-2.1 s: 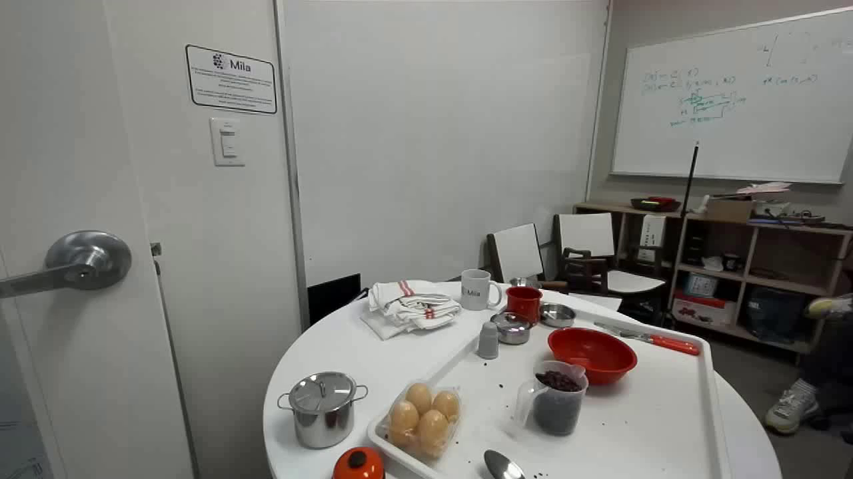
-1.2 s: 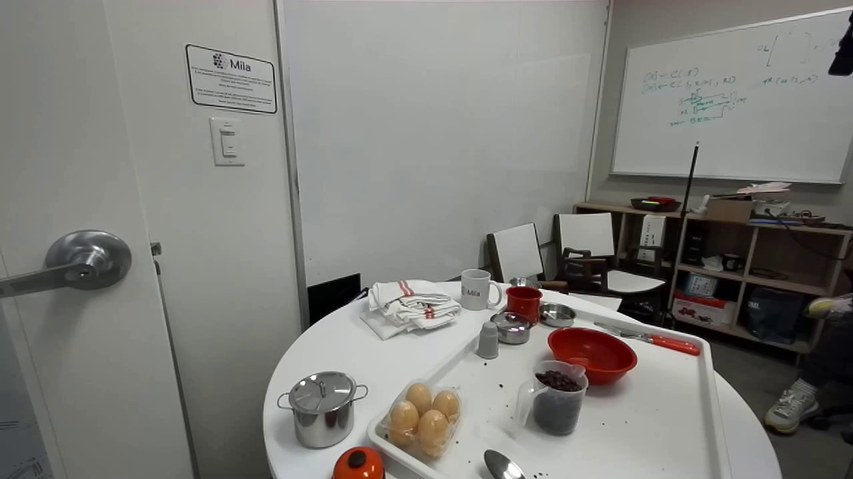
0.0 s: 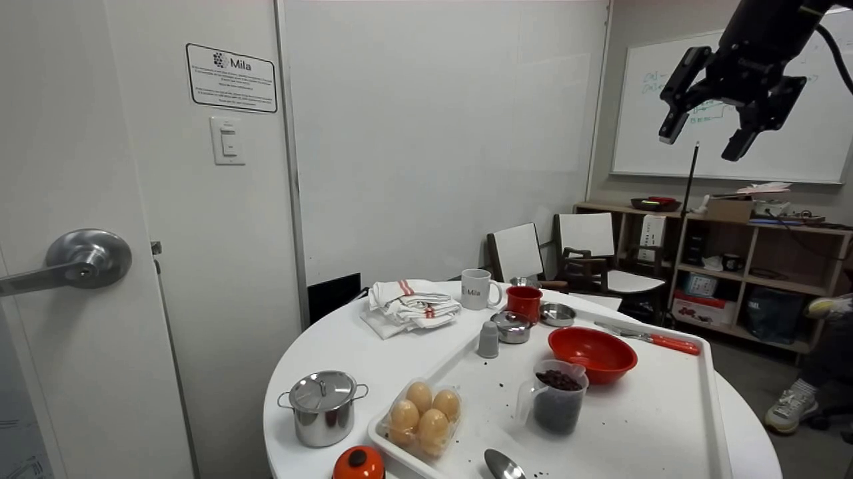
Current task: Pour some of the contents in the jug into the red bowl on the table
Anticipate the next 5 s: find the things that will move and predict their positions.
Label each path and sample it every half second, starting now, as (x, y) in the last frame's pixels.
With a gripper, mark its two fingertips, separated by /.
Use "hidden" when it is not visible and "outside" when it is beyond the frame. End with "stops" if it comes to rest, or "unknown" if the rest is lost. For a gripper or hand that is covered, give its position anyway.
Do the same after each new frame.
gripper: (724, 161)/(665, 146) (737, 163)/(671, 150) (741, 191)/(662, 180) (719, 226)/(642, 222) (681, 260)/(610, 263) (659, 311)/(591, 302) (646, 348)/(583, 325) (649, 347)/(591, 322) (636, 364)/(583, 332) (598, 371)/(555, 339) (574, 385)/(529, 353)

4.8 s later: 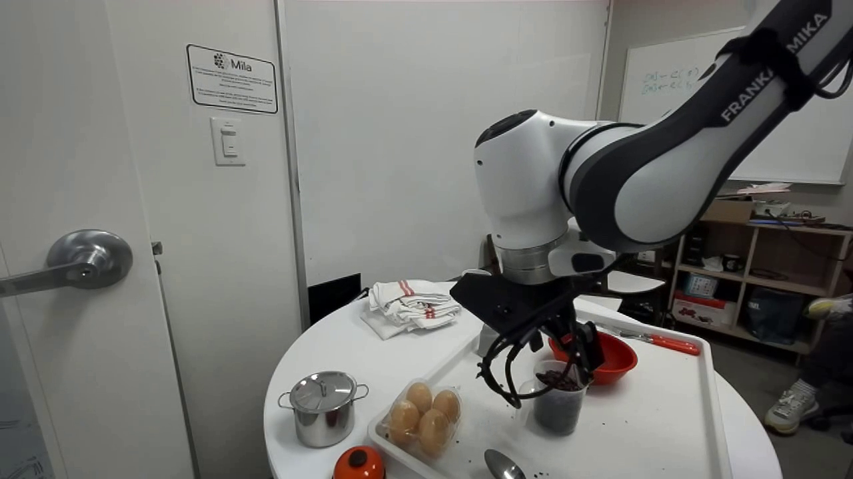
clear plastic jug of dark beans: (553, 398) (553, 398) (553, 398) (553, 398) (553, 398) (557, 398) (569, 383) (587, 350) (595, 331) (604, 311) (606, 314)
gripper: (582, 382)/(539, 349) (563, 386)/(518, 357) (556, 380)/(513, 355) (562, 389)/(520, 365) (558, 401)/(527, 384) (547, 399)/(534, 392) (552, 389)/(539, 382) (581, 339)/(567, 334) (593, 310)/(580, 308) (598, 298)/(585, 297) (604, 298)/(588, 298)

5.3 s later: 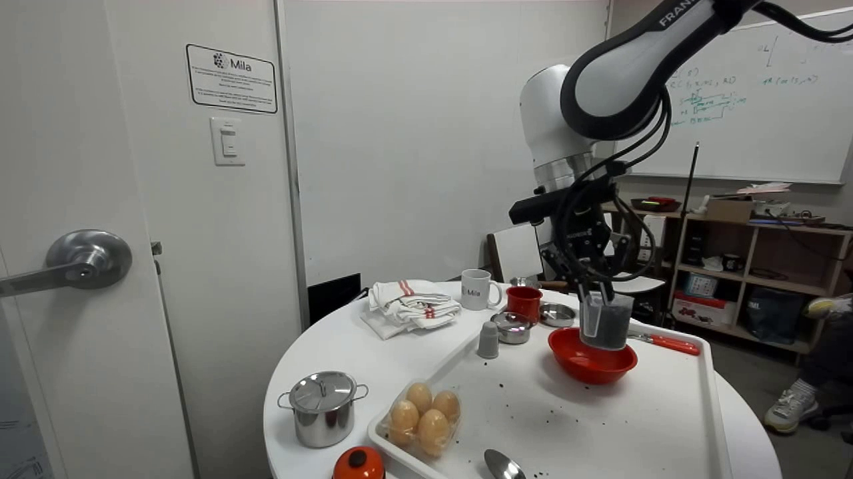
clear plastic jug of dark beans: (606, 321) (608, 325) (607, 318) (599, 304) (590, 303) (583, 301) (584, 293) (585, 286) stops
gripper: (607, 305)/(590, 305) (609, 308)/(592, 309) (607, 302)/(591, 303) (598, 279)/(584, 281) (590, 280)/(576, 283) (586, 278)/(570, 279) (591, 265)/(575, 266) (597, 257)/(580, 258) stops

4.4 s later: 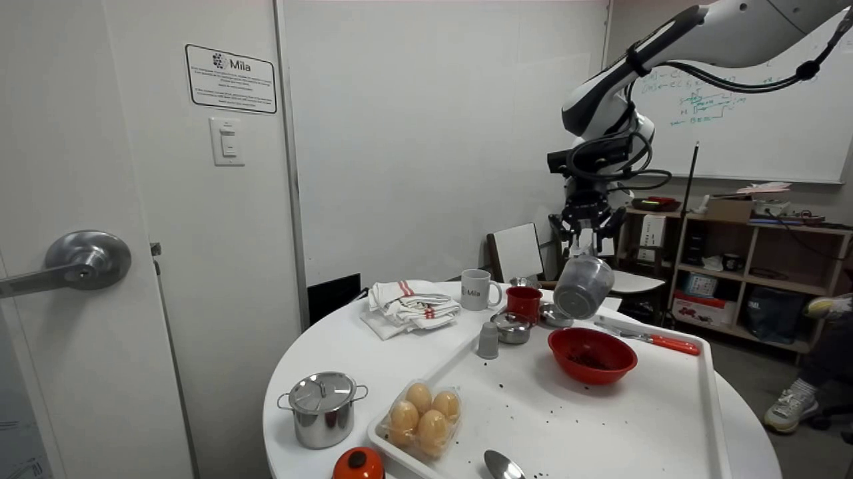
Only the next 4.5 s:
clear plastic jug of dark beans: (582, 283) (582, 283) (581, 283) (575, 293) (568, 303) (564, 319) (567, 341) (573, 360) (580, 376) (586, 388)
gripper: (596, 255)/(579, 256) (597, 255)/(580, 256) (596, 253)/(579, 254) (565, 272)/(551, 273) (557, 280)/(543, 281) (560, 301)/(545, 301) (556, 333)/(544, 330) (562, 359)/(551, 354) (566, 374)/(554, 369) (570, 391)/(557, 385)

